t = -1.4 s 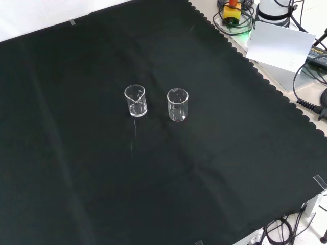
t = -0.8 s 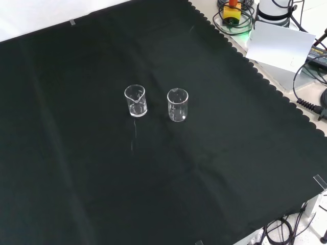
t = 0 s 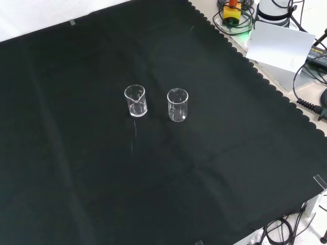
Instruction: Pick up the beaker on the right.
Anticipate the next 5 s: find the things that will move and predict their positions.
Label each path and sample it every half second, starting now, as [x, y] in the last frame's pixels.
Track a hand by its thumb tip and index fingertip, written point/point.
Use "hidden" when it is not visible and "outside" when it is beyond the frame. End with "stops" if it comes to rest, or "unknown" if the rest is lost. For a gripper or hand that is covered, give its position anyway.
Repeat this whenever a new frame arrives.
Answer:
white robot hand: outside outside [153, 27]/[115, 16] [156, 43]/[117, 36] [156, 56]/[117, 52] [154, 72]/[116, 71] [154, 81]/[116, 82] [153, 84]/[115, 87] [152, 87]/[113, 89] [150, 90]/[114, 93] [153, 94]/[119, 98]

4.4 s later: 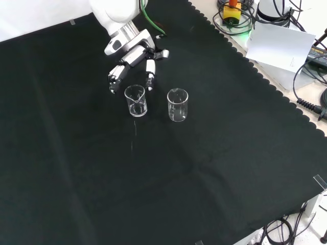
clear glass beaker: [136, 101] [136, 101] [136, 101] [137, 102] [137, 102] [136, 103] [135, 104] [135, 104] [135, 103] [135, 95] [127, 74]
white robot hand: [150, 89]/[113, 92] [152, 93]/[118, 97] [152, 95]/[118, 99] [151, 98]/[118, 103] [151, 100]/[119, 106] [150, 100]/[120, 107] [149, 101]/[121, 107] [149, 102]/[121, 109] [149, 102]/[123, 109] [149, 95]/[123, 100] [142, 76]/[113, 78]

